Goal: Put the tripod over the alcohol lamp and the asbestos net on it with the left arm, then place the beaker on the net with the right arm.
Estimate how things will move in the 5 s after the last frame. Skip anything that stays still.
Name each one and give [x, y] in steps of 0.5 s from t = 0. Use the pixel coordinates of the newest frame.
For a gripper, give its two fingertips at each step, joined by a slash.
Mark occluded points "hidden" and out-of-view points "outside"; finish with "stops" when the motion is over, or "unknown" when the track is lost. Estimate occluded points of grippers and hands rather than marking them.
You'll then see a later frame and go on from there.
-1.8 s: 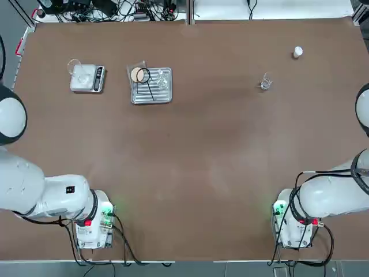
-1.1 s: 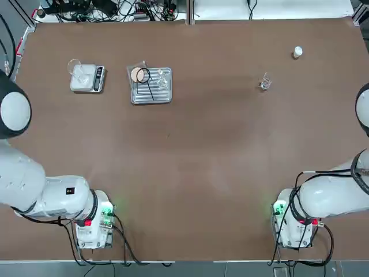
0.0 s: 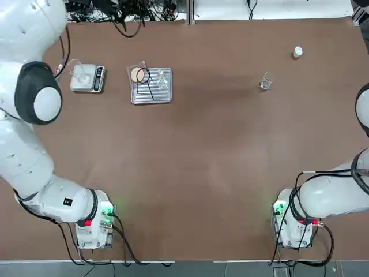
left gripper: [126, 31]/[144, 27] [142, 47]/[158, 42] [149, 62]/[163, 59] [154, 70]/[167, 68] [155, 73]/[167, 70] [156, 77]/[166, 75] stops
right gripper: outside [285, 1]/[307, 1] [285, 2]/[307, 2] [286, 2]/[308, 2] [287, 2]/[309, 3] [289, 3]/[310, 3] [288, 3]/[310, 4] [287, 3]/[309, 4] [290, 3]/[312, 3] [293, 2]/[315, 2] outside

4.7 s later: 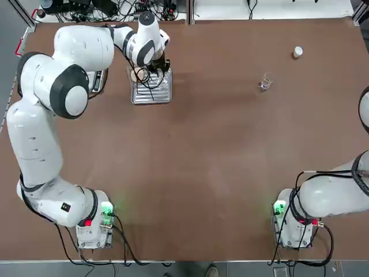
glass alcohol lamp: [162, 80] [162, 79] [162, 78] [163, 74] [169, 73] [182, 84] [195, 96] [202, 105] stops
left gripper: [158, 77]/[164, 76] [158, 77]/[164, 75] [158, 76]/[164, 74] [159, 71]/[165, 70] [166, 70]/[172, 68] [179, 81]/[185, 80] [192, 93]/[197, 92] [200, 101]/[205, 100] [199, 102]/[206, 101] [198, 97]/[210, 95] [186, 82]/[200, 78]

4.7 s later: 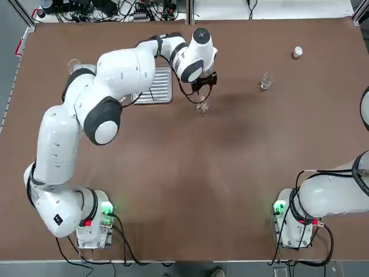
left gripper: [198, 94]/[212, 91] [178, 74]/[192, 70] [159, 55]/[172, 48] [139, 65]/[151, 61] [134, 77]/[145, 73] [134, 79]/[144, 75] [134, 81]/[143, 77] [134, 83]/[142, 79] [136, 83]/[142, 80] stops

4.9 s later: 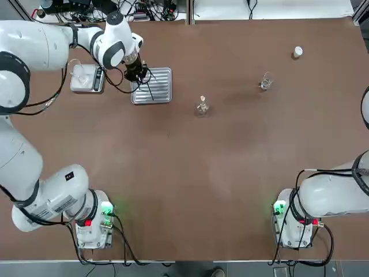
black wire tripod: [145, 81] [146, 80] [149, 77] [164, 70] [188, 81] [201, 90] [203, 96] [204, 98] [204, 100] [203, 101] [203, 103]
left gripper: [138, 83]/[141, 81] [138, 81]/[141, 79] [141, 77]/[144, 76] [157, 70]/[160, 69] [182, 78]/[184, 77] [195, 89]/[198, 88] [197, 95]/[200, 93] [198, 97]/[200, 96] [197, 99]/[200, 98] [197, 101]/[200, 99] [195, 102]/[202, 100]

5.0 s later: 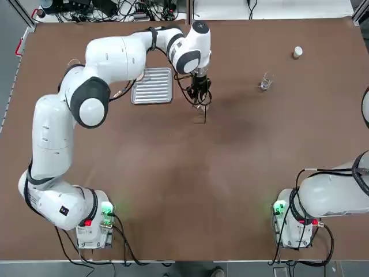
left gripper: [195, 102]/[202, 100] [194, 101]/[204, 98] [194, 99]/[205, 95] [176, 70]/[187, 66] [153, 47]/[164, 44] [131, 41]/[142, 38] [123, 48]/[133, 45] [120, 55]/[129, 53] [116, 57]/[126, 54] [116, 59]/[125, 54] [119, 62]/[126, 57]
right gripper: outside outside outside outside outside outside [288, 0]/[287, 13] [285, 10]/[284, 35] [283, 31]/[283, 53] [283, 44]/[282, 62] [284, 52]/[283, 69]

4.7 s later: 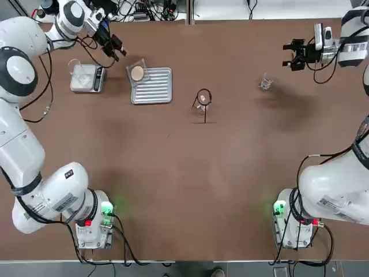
square asbestos net with beige centre: [137, 73] [137, 73] [137, 73] [137, 73] [138, 74] [138, 74] [139, 75] [140, 76] [141, 77] [144, 77] [149, 72]
left gripper: [118, 61]/[126, 55] [120, 64]/[127, 58] [122, 67]/[128, 62] [125, 69]/[129, 64] [126, 70]/[130, 65] [128, 71]/[132, 66] [129, 71]/[132, 67] [130, 71]/[132, 68] [130, 71]/[133, 69] [132, 70]/[134, 68] [136, 66]/[138, 63]
right gripper: [283, 47]/[283, 63] [284, 56]/[283, 72] [285, 64]/[283, 81] [283, 68]/[281, 85] [281, 69]/[279, 86] [278, 71]/[276, 87] [276, 70]/[274, 86] [274, 68]/[272, 84] stops

